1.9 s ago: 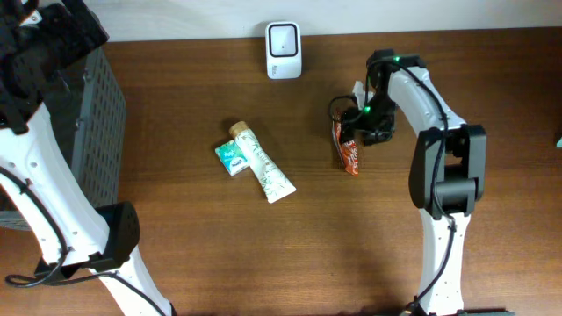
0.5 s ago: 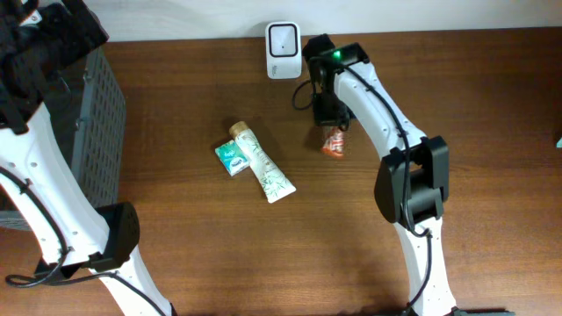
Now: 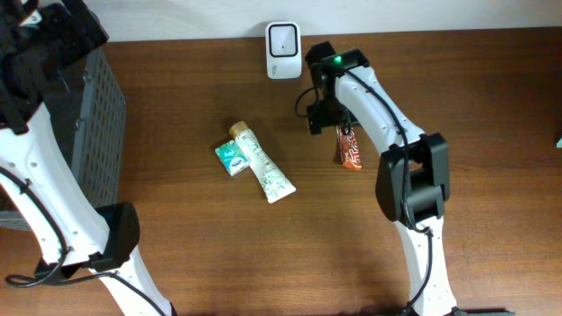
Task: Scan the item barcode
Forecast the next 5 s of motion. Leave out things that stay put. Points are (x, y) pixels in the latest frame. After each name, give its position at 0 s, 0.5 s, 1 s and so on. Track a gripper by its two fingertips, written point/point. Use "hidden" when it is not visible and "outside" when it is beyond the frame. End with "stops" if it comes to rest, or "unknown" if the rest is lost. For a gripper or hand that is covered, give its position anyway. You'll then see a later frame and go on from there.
red snack bar: (348, 140) (344, 145) (295, 62) (354, 52) (448, 91) (544, 138) stops
white tube with tan cap: (263, 163) (263, 163) (263, 163) (263, 163) (263, 163) (263, 163) (260, 163) (257, 162) (294, 161) (389, 159) (484, 157)
robot's right gripper: (323, 131)/(361, 125) (335, 140)/(346, 140) (291, 45)/(292, 45) (319, 43)/(319, 43) (533, 100)/(558, 118) (375, 82)/(398, 95) (251, 138)/(275, 125) (254, 160)/(268, 154) (267, 111)/(267, 111) (298, 37)/(298, 37) (479, 64)/(479, 64)

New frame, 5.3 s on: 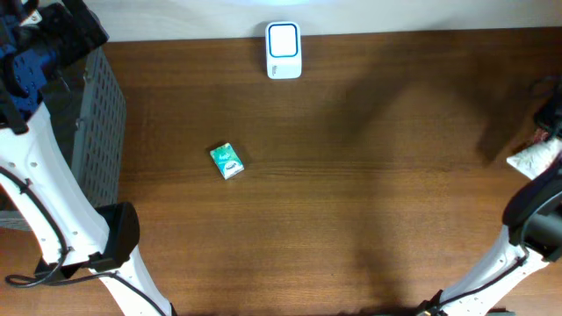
white tube with tan cap: (541, 155) (545, 170) (546, 173) (546, 173) (546, 173) (546, 173) (536, 168) stops
teal tissue pack: (227, 161) (227, 161) (227, 161) (227, 161) (234, 159) hidden hidden hidden (327, 30) (480, 94) (527, 122)
robot's right gripper: (557, 137)/(557, 137) (530, 77)/outside (279, 106)/(313, 109) (225, 155)/(242, 153) (240, 157)/(240, 157) (316, 95)/(317, 95) (319, 70)/(319, 70) (294, 19)/(294, 19) (323, 37)/(323, 37) (517, 99)/(517, 99) (530, 90)/outside

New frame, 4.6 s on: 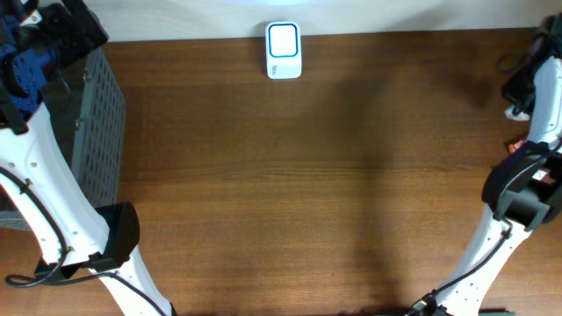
teal tissue pack: (519, 110) (529, 125) hidden hidden (529, 125) stops
robot's left gripper: (44, 38)/(93, 5) (44, 38)/(93, 5) (44, 38)/(93, 5) (44, 38)/(93, 5) (44, 38)/(93, 5) (44, 38)/(93, 5) (43, 38)/(93, 5) (43, 38)/(93, 5) (43, 38)/(93, 5) (43, 38)/(93, 5) (64, 31)/(115, 1)
robot's right gripper: (522, 109)/(522, 109) (548, 61)/outside (443, 104)/(507, 120) (421, 146)/(484, 150) (429, 198)/(485, 206) (403, 194)/(451, 191) (401, 186)/(449, 180) (398, 192)/(444, 187) stops

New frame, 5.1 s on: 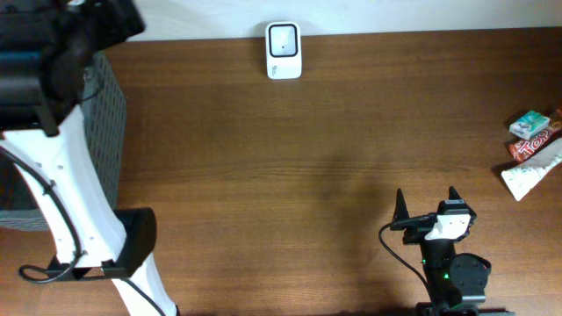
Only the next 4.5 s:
robot's left gripper: (76, 10)/outside (172, 62)/(225, 76) (152, 147)/(206, 165) (142, 183)/(196, 189) (141, 199)/(188, 196) stops

